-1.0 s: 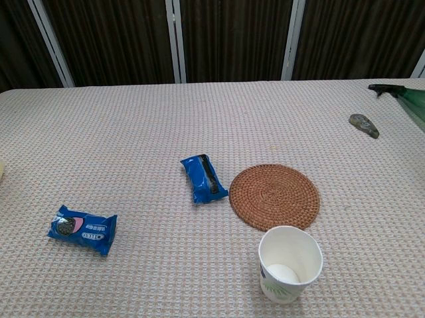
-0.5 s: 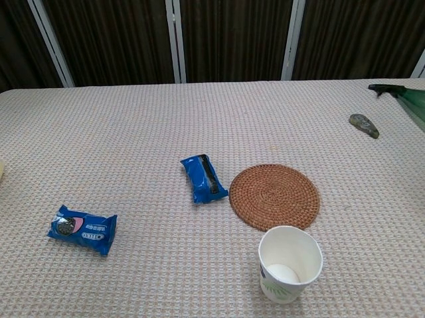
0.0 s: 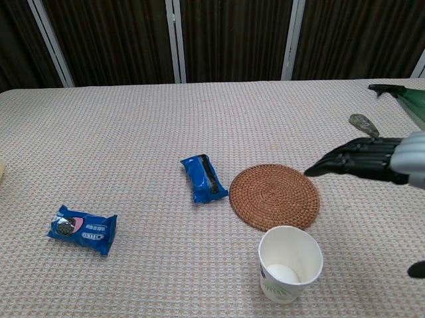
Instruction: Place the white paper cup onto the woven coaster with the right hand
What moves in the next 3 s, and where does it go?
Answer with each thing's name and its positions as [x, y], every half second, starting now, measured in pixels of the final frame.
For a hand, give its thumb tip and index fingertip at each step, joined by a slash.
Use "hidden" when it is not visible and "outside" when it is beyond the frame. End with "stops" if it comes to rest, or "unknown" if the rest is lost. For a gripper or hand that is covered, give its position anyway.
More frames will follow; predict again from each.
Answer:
white paper cup: [289, 264] [290, 264] [291, 251] [289, 194] [305, 165] [293, 174] [283, 177]
right robot hand: [409, 272]/[305, 174] [335, 299]/[238, 226] [296, 278]/[233, 230] [290, 215]/[238, 168] [303, 176]/[269, 137] [294, 184]/[255, 137] [296, 185]/[241, 108]

